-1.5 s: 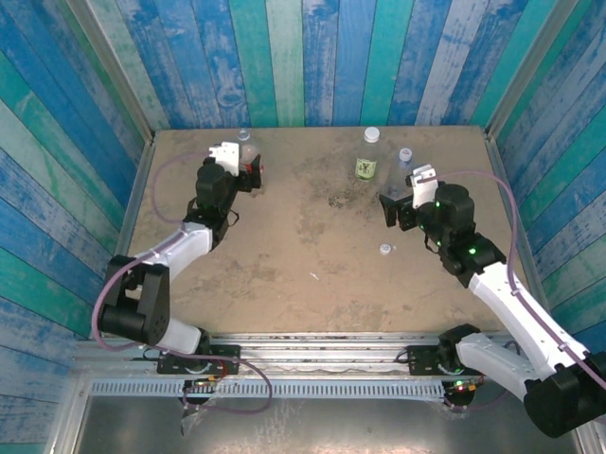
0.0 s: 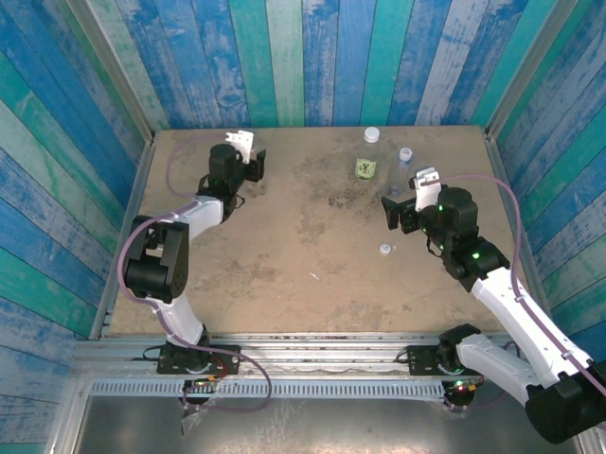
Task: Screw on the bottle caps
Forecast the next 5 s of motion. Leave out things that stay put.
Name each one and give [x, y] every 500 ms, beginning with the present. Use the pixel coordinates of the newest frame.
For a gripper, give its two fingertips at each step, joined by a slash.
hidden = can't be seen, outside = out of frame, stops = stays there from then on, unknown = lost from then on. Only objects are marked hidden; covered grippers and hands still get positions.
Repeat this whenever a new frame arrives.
clear bottle with red label: [251, 165] [289, 198] [328, 232] stops
robot's left gripper: [243, 147]/[264, 152] [283, 168]/[299, 181] [333, 212]/[339, 234] [330, 212]/[338, 243] [322, 209]/[334, 238] [329, 208]/[339, 234] [331, 212]/[339, 234] stops
robot's right gripper: [384, 199]/[419, 186] [383, 203]/[418, 193] [384, 205]/[418, 196] [384, 207]/[419, 198] [384, 211]/[418, 203] [384, 212]/[418, 204] [386, 216]/[419, 209] [378, 243]/[402, 238] [380, 250]/[397, 248] [379, 246]/[392, 245] [379, 247]/[390, 246]

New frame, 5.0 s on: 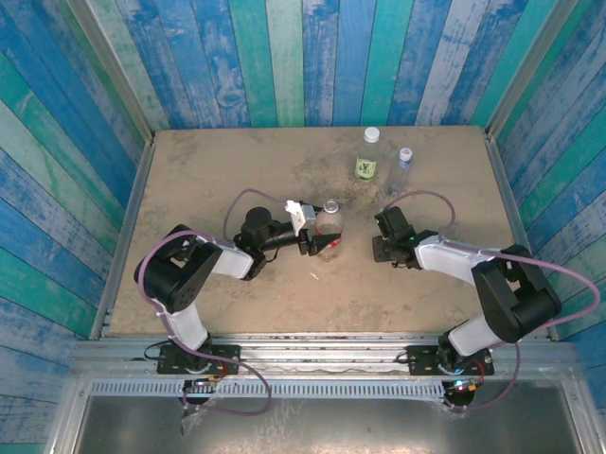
robot's right gripper: [379, 247]/[390, 246] [381, 247]/[389, 246] [377, 233]/[386, 231] [367, 209]/[377, 206] [338, 192]/[348, 186] [327, 199]/[336, 193] [325, 202]/[334, 195] [325, 205]/[334, 198] stops

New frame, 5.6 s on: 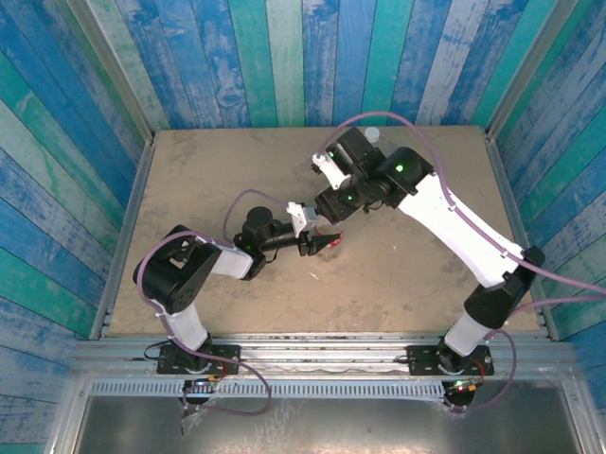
robot's right gripper: [319, 211]/[341, 194] [331, 198]/[342, 192] [331, 199]/[338, 196] [331, 198]/[336, 196] [332, 197]/[335, 196] [334, 198]/[336, 197] [331, 202]/[346, 197] [322, 206]/[341, 192] [327, 206]/[340, 196] stops

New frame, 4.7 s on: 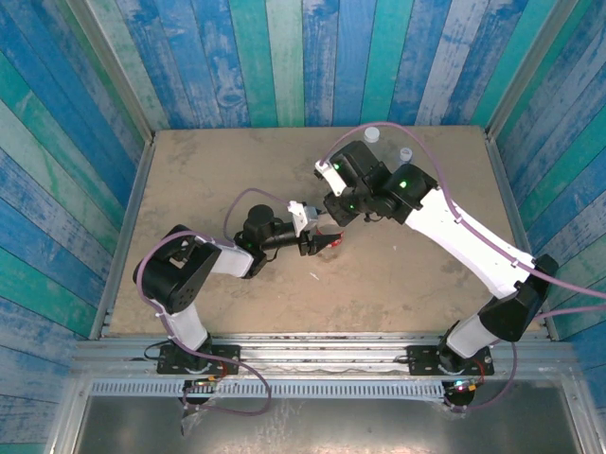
robot's right gripper: [327, 206]/[335, 199] [331, 207]/[337, 199] [331, 208]/[335, 199] [330, 204]/[339, 199] [329, 206]/[347, 198] [327, 201]/[348, 186] [338, 201]/[349, 182] [334, 200]/[354, 187] [330, 205]/[347, 196] stops

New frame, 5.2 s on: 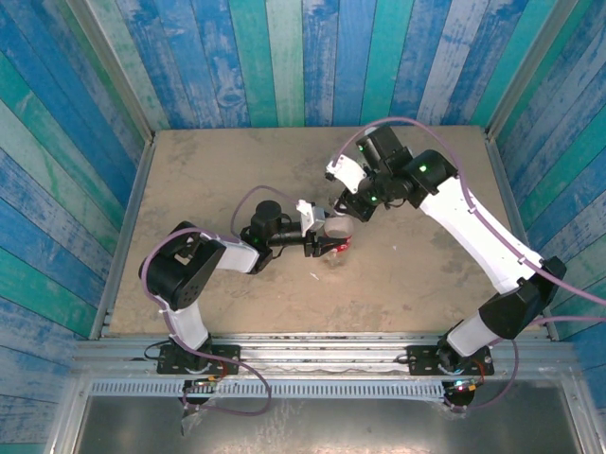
robot's right gripper: [336, 209]/[341, 201] [334, 206]/[338, 198] [342, 209]/[347, 203] [336, 210]/[342, 204] [336, 212]/[344, 204] [337, 212]/[344, 205] [336, 213]/[343, 205] [335, 213]/[342, 205] [336, 214]/[342, 205] [336, 218]/[344, 207] [332, 223]/[348, 205]

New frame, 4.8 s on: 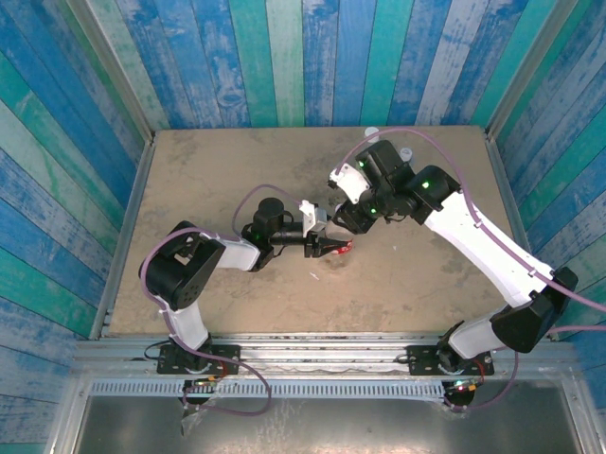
robot's right gripper: [334, 221]/[346, 207] [333, 218]/[350, 201] [335, 216]/[349, 201] [336, 214]/[349, 202] [338, 212]/[350, 201] [339, 212]/[350, 201] [336, 214]/[350, 201] [342, 202]/[352, 194] [344, 202]/[351, 197] [343, 203]/[348, 199] [340, 204]/[344, 201]

